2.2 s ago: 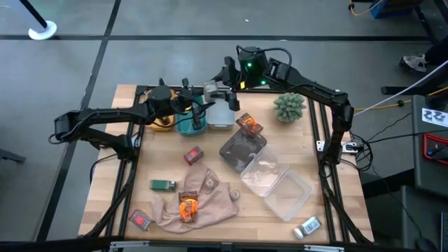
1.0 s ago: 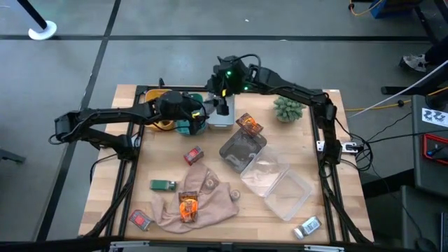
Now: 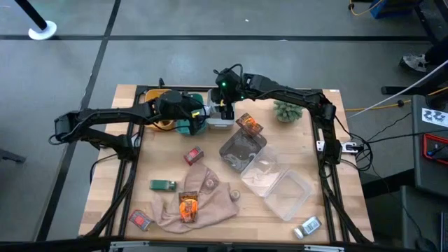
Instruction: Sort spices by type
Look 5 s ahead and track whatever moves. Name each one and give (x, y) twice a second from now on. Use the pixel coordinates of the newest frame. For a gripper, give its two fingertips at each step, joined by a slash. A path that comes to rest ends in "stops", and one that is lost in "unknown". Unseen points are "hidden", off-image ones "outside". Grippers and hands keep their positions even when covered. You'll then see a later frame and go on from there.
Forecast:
clear spice bottle with white cap: (212, 109) (214, 107) (219, 102) (221, 98) (220, 100) stops
robot's left gripper: (207, 108)/(210, 116) (209, 105)/(211, 113) (215, 96)/(218, 104) (218, 91)/(221, 97) (216, 97)/(220, 103) (217, 95)/(222, 103) (211, 86)/(216, 95) (200, 90)/(205, 99) (199, 97)/(204, 106) (198, 99)/(203, 107) (200, 101)/(205, 110)
robot's right gripper: (216, 107)/(216, 96) (217, 101)/(217, 90) (231, 84)/(233, 71) (252, 90)/(256, 77) (251, 96)/(254, 84) (252, 99)/(254, 87) (251, 106)/(254, 95) (250, 108)/(252, 99) (258, 118)/(262, 110) (254, 128)/(257, 120) (254, 132)/(256, 124)

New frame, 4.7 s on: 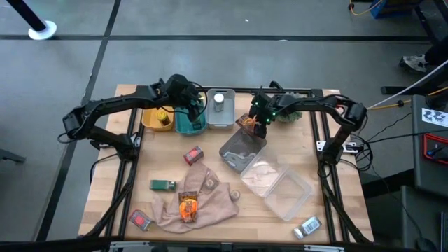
orange and brown spice packet: (249, 125) (249, 124) (249, 123) (244, 115) (239, 106) (232, 110) (225, 114) (220, 117) (220, 117) (219, 119) (209, 130)
robot's left gripper: (199, 99)/(204, 108) (201, 102)/(205, 111) (201, 102)/(205, 111) (207, 98)/(211, 108) (216, 103)/(218, 113) (215, 103)/(218, 111) (213, 108)/(216, 117) (215, 114)/(216, 120) (216, 116)/(216, 117) (216, 116)/(216, 116) (217, 120)/(217, 120)
robot's right gripper: (254, 130)/(256, 122) (254, 131)/(256, 124) (255, 128)/(255, 127) (261, 117)/(261, 115) (246, 112)/(246, 110) (235, 119)/(235, 117) (229, 122)/(229, 121) (227, 121)/(227, 119) (227, 121)/(227, 119) (227, 124)/(226, 116) (233, 115)/(234, 106)

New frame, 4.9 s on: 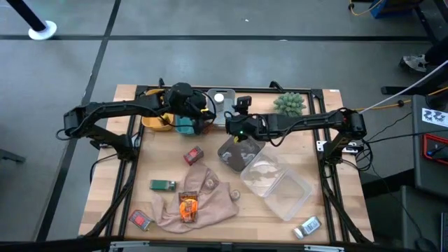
orange and brown spice packet: (209, 127) (211, 142) (211, 142) (212, 143) (214, 144) (213, 144) (214, 142) (220, 139) (224, 140) stops
robot's left gripper: (216, 118)/(216, 118) (218, 126)/(218, 127) (216, 136)/(215, 143) (215, 141)/(214, 149) (214, 140)/(213, 148) (213, 143)/(213, 144) (214, 141)/(213, 142) (220, 141)/(219, 142) (224, 144)/(223, 145) (225, 147)/(225, 148) (228, 146)/(228, 147)
robot's right gripper: (232, 115)/(233, 106) (236, 127)/(236, 117) (238, 127)/(238, 118) (242, 124)/(242, 115) (243, 124)/(243, 114) (243, 125)/(243, 115) (241, 137)/(240, 127) (235, 140)/(232, 130) (227, 143)/(224, 134) (227, 145)/(224, 135) (226, 141)/(226, 140)

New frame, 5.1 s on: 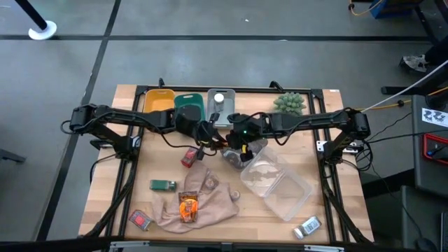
orange and brown spice packet: (225, 142) (225, 142) (225, 143) (225, 143) (237, 142) (241, 145) (241, 147) (241, 147) (241, 147) (241, 145) (242, 139)
robot's left gripper: (228, 146)/(228, 146) (228, 146)/(228, 147) (227, 146)/(226, 147) (227, 145)/(226, 148) (228, 136)/(226, 145) (222, 140)/(220, 148) stops
robot's right gripper: (226, 141)/(226, 140) (226, 144)/(224, 137) (226, 150)/(223, 142) (225, 144)/(225, 143) (244, 140)/(243, 140) (251, 137)/(251, 136) (251, 140)/(251, 138) (251, 139)/(251, 136) (252, 139)/(251, 135) (255, 138)/(254, 131) (247, 131)/(246, 123)

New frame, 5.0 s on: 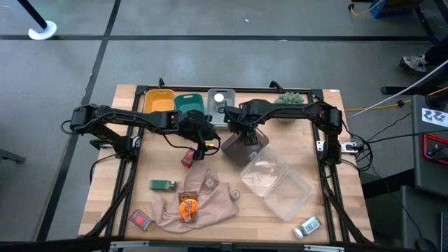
orange and brown spice packet: (242, 139) (243, 136) (244, 133) stops
robot's left gripper: (221, 140)/(219, 149) (221, 140)/(219, 149) (200, 143)/(201, 150) (184, 147)/(188, 152) (184, 150)/(188, 155) (179, 163)/(182, 169) (179, 162)/(182, 168) (180, 160)/(183, 166) (178, 157)/(182, 163) stops
robot's right gripper: (247, 131)/(246, 123) (249, 122)/(248, 114) (254, 120)/(254, 112) (255, 122)/(255, 114) (254, 125)/(254, 116) (249, 128)/(249, 119) stops

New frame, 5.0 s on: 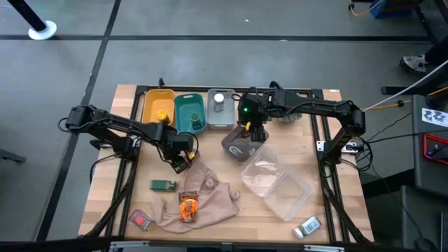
robot's left gripper: (176, 159)/(180, 165) (176, 158)/(180, 165) (178, 155)/(183, 160) (181, 158)/(186, 163) (181, 154)/(190, 164) (182, 152)/(191, 163) (184, 153)/(192, 164) (186, 153)/(194, 166) (183, 152)/(192, 164) stops
robot's right gripper: (249, 128)/(249, 119) (242, 125)/(242, 116) (236, 122)/(236, 114) stops

